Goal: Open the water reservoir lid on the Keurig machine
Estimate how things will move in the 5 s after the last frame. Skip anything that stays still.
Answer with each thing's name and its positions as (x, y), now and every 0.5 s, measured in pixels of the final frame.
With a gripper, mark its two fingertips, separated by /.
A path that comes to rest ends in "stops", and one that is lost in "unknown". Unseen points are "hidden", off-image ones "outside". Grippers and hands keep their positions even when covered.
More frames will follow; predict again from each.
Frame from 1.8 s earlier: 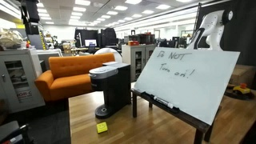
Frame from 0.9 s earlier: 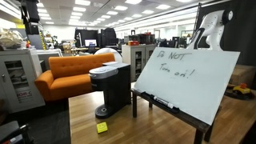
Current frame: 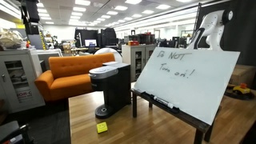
gripper: (35, 35)/(30, 35) (20, 53)/(14, 54) (19, 61)/(9, 68) (52, 58)/(39, 69) (70, 68)/(57, 79) (79, 68)/(68, 80) (81, 70)/(72, 83) (85, 68)/(78, 80) (90, 67)/(83, 78) stops

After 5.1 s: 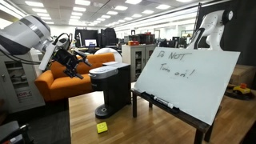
gripper: (90, 67)/(83, 78) (90, 67)/(83, 78) (90, 67)/(83, 78) (89, 69)/(81, 81) (89, 68)/(82, 80) (94, 66)/(87, 79) (96, 65)/(90, 78) (96, 64)/(90, 77) (95, 62)/(89, 75) (94, 60)/(89, 73) (94, 59)/(89, 72)

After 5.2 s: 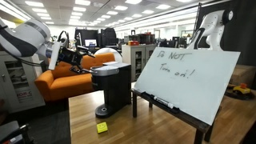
coffee maker lid with silver handle: (105, 71) (107, 70) (107, 68) (108, 65) (109, 63) (110, 62) stops
gripper: (94, 58)/(90, 72) (96, 55)/(92, 69) (96, 51)/(93, 65) (98, 42)/(96, 57) (99, 39)/(98, 54) (104, 36)/(103, 50) (111, 38)/(110, 52) (108, 41)/(106, 54) (96, 47)/(92, 58) (90, 56)/(82, 64) (87, 57)/(79, 63)

